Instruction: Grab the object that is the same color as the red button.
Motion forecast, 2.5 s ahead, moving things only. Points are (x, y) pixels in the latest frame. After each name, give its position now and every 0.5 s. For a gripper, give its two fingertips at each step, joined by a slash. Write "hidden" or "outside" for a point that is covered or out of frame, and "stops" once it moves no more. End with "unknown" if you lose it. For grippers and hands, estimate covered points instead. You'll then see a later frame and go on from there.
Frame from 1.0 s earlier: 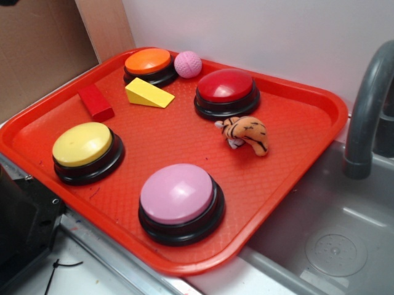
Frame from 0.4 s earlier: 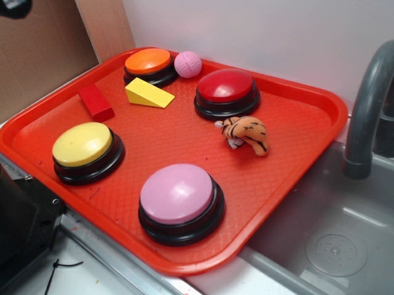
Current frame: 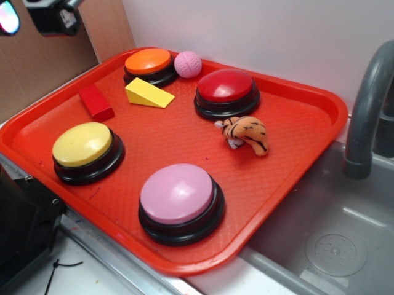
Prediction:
red rectangular block: (96, 103) (96, 104) (96, 105) (96, 106) (95, 106) (91, 81)
yellow wedge block: (147, 94) (145, 92) (143, 91) (141, 90) (138, 89) (137, 89)
orange button with black base: (150, 68) (150, 68) (149, 67) (148, 67) (144, 66) (143, 65)
robot's right gripper: (14, 33)/(64, 32) (52, 69)/(101, 56) (76, 100)/(118, 85) (89, 121)/(127, 106) (93, 119)/(122, 107) (83, 92)/(116, 88)

